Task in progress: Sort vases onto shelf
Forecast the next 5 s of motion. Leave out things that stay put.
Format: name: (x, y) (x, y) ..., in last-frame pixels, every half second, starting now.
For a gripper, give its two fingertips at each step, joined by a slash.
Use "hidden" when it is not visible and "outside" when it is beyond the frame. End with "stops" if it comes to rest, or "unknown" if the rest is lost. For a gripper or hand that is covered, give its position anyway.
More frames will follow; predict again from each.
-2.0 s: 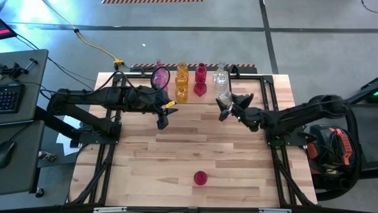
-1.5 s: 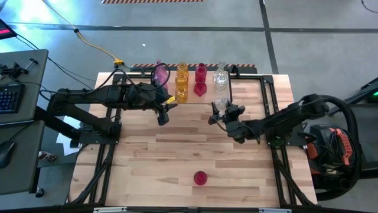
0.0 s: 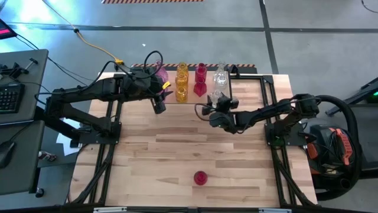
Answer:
robot's right gripper: (208, 95)/(219, 93) (210, 95)/(220, 93) (209, 94)/(219, 92) (206, 95)/(218, 92) (205, 94)/(218, 92) (209, 92)/(222, 88) (209, 92)/(221, 88) (211, 90)/(222, 85) (212, 92)/(219, 88) (228, 82)/(240, 78) (216, 94)/(229, 92)

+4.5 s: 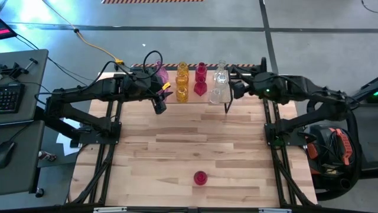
robot's right gripper: (228, 82)/(240, 78) (216, 94)/(229, 92) (214, 93)/(227, 91) (214, 93)/(224, 91) (214, 92)/(224, 91) (217, 93)/(228, 92) (219, 94)/(230, 92) (217, 91)/(227, 88) (226, 86)/(236, 81) (235, 103)/(242, 97) (231, 124)/(231, 115)

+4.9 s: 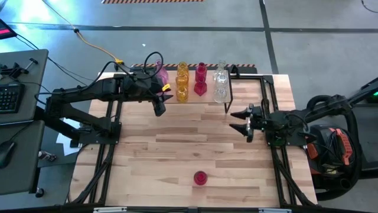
robot's left gripper: (171, 90)/(173, 95) (174, 95)/(176, 101) (183, 114)/(183, 120) (188, 127)/(188, 133) (194, 144)/(193, 150) (193, 151)/(191, 157) (189, 158)/(188, 164) (193, 176)/(190, 182) (196, 183)/(193, 189) (200, 181)/(195, 189) (202, 180)/(196, 190)
robot's right gripper: (229, 123)/(231, 114) (239, 123)/(238, 114) (237, 128)/(236, 118) (234, 126)/(235, 119) stops

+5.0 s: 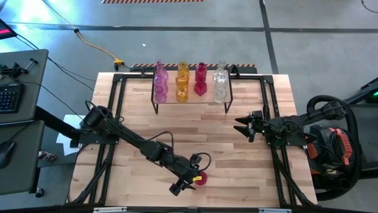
round red glass vase: (200, 178) (200, 178) (200, 178) (199, 178) (199, 178) (198, 178) (198, 179) (197, 173) (196, 156) hidden hidden
robot's left gripper: (202, 180)/(196, 190) (200, 178)/(195, 187) (200, 177)/(194, 187) (198, 174)/(193, 183) (198, 174)/(193, 183) (197, 176)/(194, 180) (195, 176)/(195, 176) (194, 171)/(194, 171) (194, 148)/(194, 148) (198, 119)/(198, 120) (199, 105)/(199, 105)

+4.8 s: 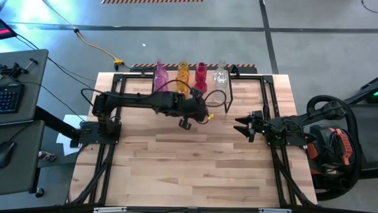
round red glass vase: hidden (200, 102) (200, 101) (200, 97) stops
robot's left gripper: (200, 108)/(200, 109) (199, 102)/(199, 102) (199, 97)/(199, 97) (199, 95)/(199, 96) (198, 94)/(198, 94) (197, 94)/(197, 94) (198, 93)/(198, 94) (199, 93)/(199, 94) (199, 94)/(199, 94) (200, 92)/(199, 95) (201, 90)/(200, 93)

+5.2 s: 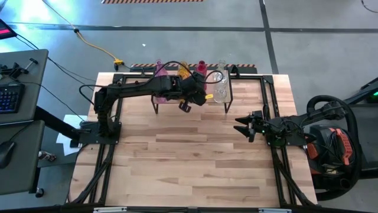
robot's left gripper: (201, 90)/(200, 93) (201, 89)/(200, 92) (198, 88)/(197, 90) (175, 92)/(174, 95) (148, 94)/(148, 96) (146, 105)/(146, 105) (151, 114)/(151, 114) (153, 116)/(153, 117) stops

